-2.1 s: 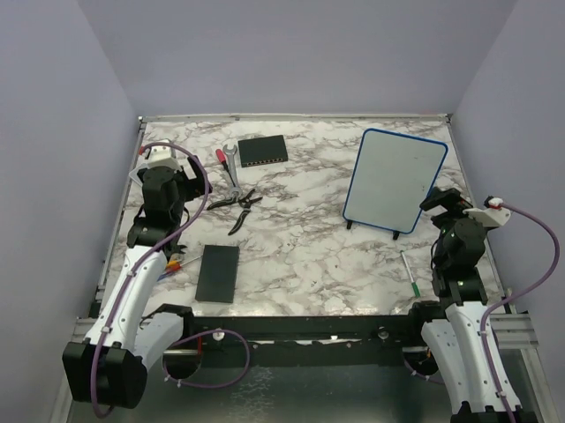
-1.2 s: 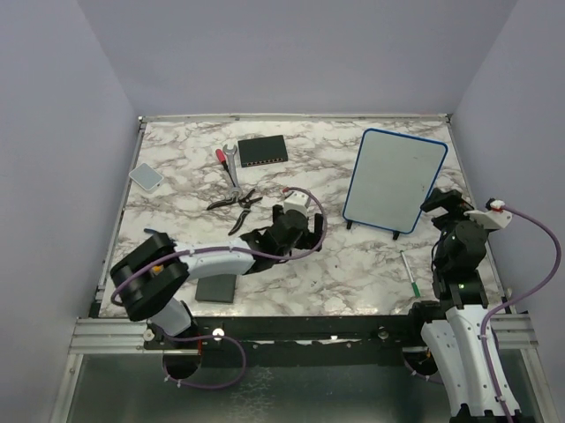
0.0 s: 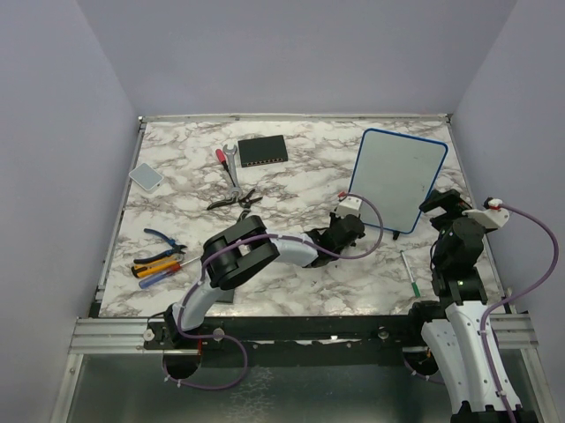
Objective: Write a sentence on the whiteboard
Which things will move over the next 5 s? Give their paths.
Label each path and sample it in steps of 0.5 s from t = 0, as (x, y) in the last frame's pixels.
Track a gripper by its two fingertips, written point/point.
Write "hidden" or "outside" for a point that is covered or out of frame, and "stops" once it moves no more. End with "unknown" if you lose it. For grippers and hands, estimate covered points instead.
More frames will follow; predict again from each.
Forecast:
blue-framed whiteboard: (394, 182) (395, 184) (368, 180) (344, 177) (336, 177) stops
robot's left gripper: (346, 224)/(352, 226) (342, 223)/(345, 224) (322, 223)/(325, 223) (301, 223)/(304, 223) (290, 227)/(306, 228) (261, 209)/(289, 209) (258, 199)/(284, 199) (258, 202)/(284, 201) (256, 208)/(282, 207) (247, 198)/(273, 198) (229, 188)/(258, 193)
robot's right gripper: (436, 190)/(461, 211) (436, 190)/(461, 211) (437, 190)/(462, 211) (413, 189)/(441, 204) (389, 195)/(415, 205) (367, 194)/(390, 194) (354, 199)/(375, 197) (342, 200)/(363, 194) (341, 197)/(364, 193) (372, 195)/(400, 206) (395, 232)/(417, 248)

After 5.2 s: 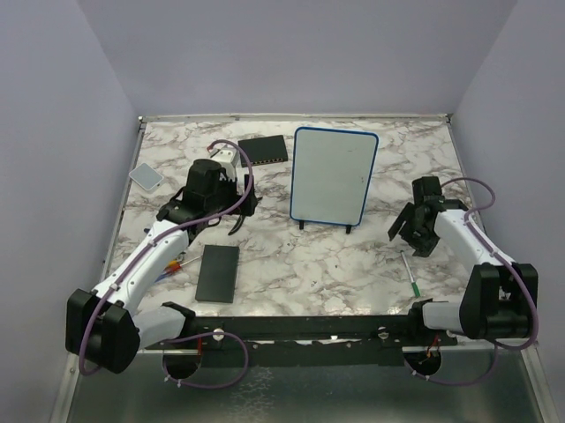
white marker pen: (410, 273) (406, 275) (403, 278) (399, 280) (394, 281) (384, 281) (374, 269) (359, 245) (347, 228) (344, 227) (338, 237)
green marker cap: (415, 289) (411, 292) (408, 294) (405, 296) (400, 296) (380, 296) (366, 284) (350, 261) (337, 245) (336, 242) hidden
robot's left gripper: (227, 196)/(256, 201) (226, 197)/(255, 202) (226, 196)/(255, 202) (226, 197)/(255, 203) (226, 198)/(255, 204) (226, 198)/(255, 204) (239, 205)/(266, 214) (311, 229)/(331, 248) (335, 251)/(346, 261) (338, 253)/(338, 254) (318, 247)/(319, 247)
robot's right gripper: (393, 239)/(414, 254) (391, 253)/(408, 264) (389, 255)/(404, 265) (383, 257)/(400, 267) (384, 263)/(394, 267) (389, 264)/(390, 265) (384, 257)/(385, 258) (372, 223)/(373, 224) (355, 205)/(356, 205) (352, 202)/(357, 205) (341, 207)/(355, 205)

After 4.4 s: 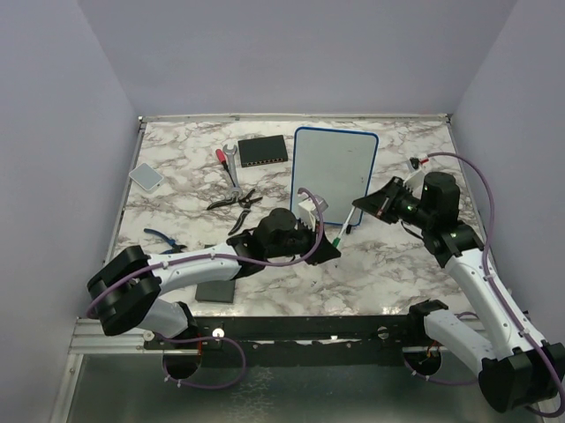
white marker pen: (345, 226) (339, 235) (333, 244) (327, 252) stops
robot's left gripper: (339, 252)/(340, 253) (322, 242)/(322, 243) (309, 262)/(309, 263) (309, 267)/(309, 268) (307, 264)/(307, 264) (307, 265)/(308, 266) (308, 265)/(308, 266) (306, 268)/(306, 269) (305, 270)/(305, 271) (304, 263)/(306, 278) (310, 265)/(310, 267)
robot's right gripper: (354, 203)/(355, 203) (344, 204)/(359, 204) (326, 237)/(332, 230) (323, 248)/(325, 243) (324, 254)/(326, 250) stops

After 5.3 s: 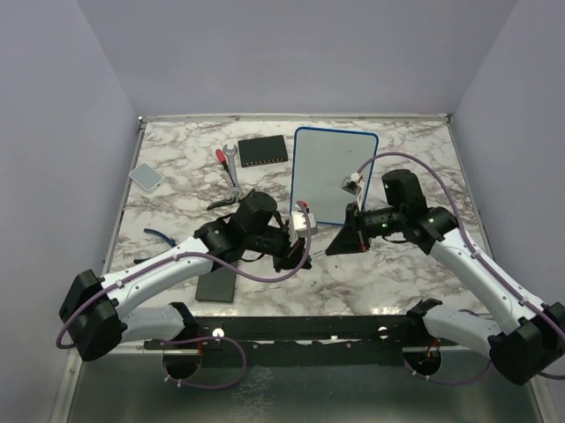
white marker pen: (326, 252) (330, 244) (335, 239) (341, 228) (340, 213) (340, 207) (341, 198) (335, 177) (332, 174) stops
robot's left gripper: (311, 263)/(311, 264) (314, 253)/(314, 254) (301, 257)/(301, 258) (290, 250)/(291, 251) (274, 244)/(275, 244) (276, 251)/(279, 252) (262, 229)/(285, 234) (283, 180)/(300, 188) (291, 177)/(303, 186) (295, 191)/(305, 200) (298, 208)/(306, 216)
robot's right gripper: (327, 250)/(328, 250) (333, 243)/(333, 242) (343, 236)/(343, 235) (348, 224)/(349, 223) (343, 215)/(344, 214) (343, 209)/(344, 208) (343, 201)/(345, 200) (340, 179)/(341, 179) (336, 176)/(337, 176) stops

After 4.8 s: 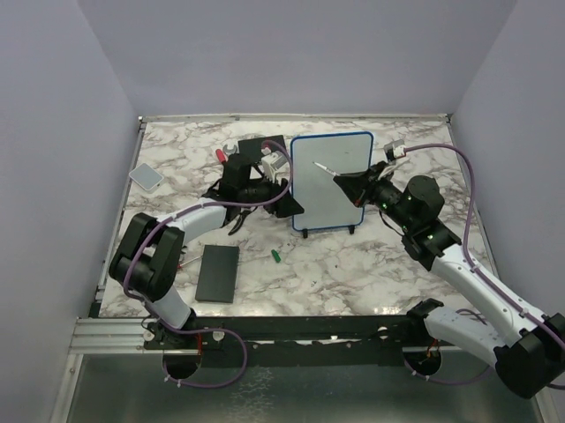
white marker pen: (332, 174) (330, 175) (325, 179) (320, 175) (318, 172) (320, 167) (321, 165) (319, 167) (321, 166) (325, 167) (322, 172)
robot's left gripper: (295, 201)/(304, 209) (296, 205)/(306, 214) (296, 196)/(302, 201) (296, 195)/(299, 197) (297, 196)/(298, 196) (300, 198)/(301, 199) stops
robot's right gripper: (336, 176)/(338, 175) (337, 178)/(338, 177) (328, 182)/(329, 181) (324, 178)/(325, 177) (321, 175)/(322, 174) (323, 170)/(324, 169) (327, 166)/(328, 166) (324, 169)/(325, 168) (324, 169)/(326, 168) (331, 167)/(332, 166) (325, 175)/(326, 174)

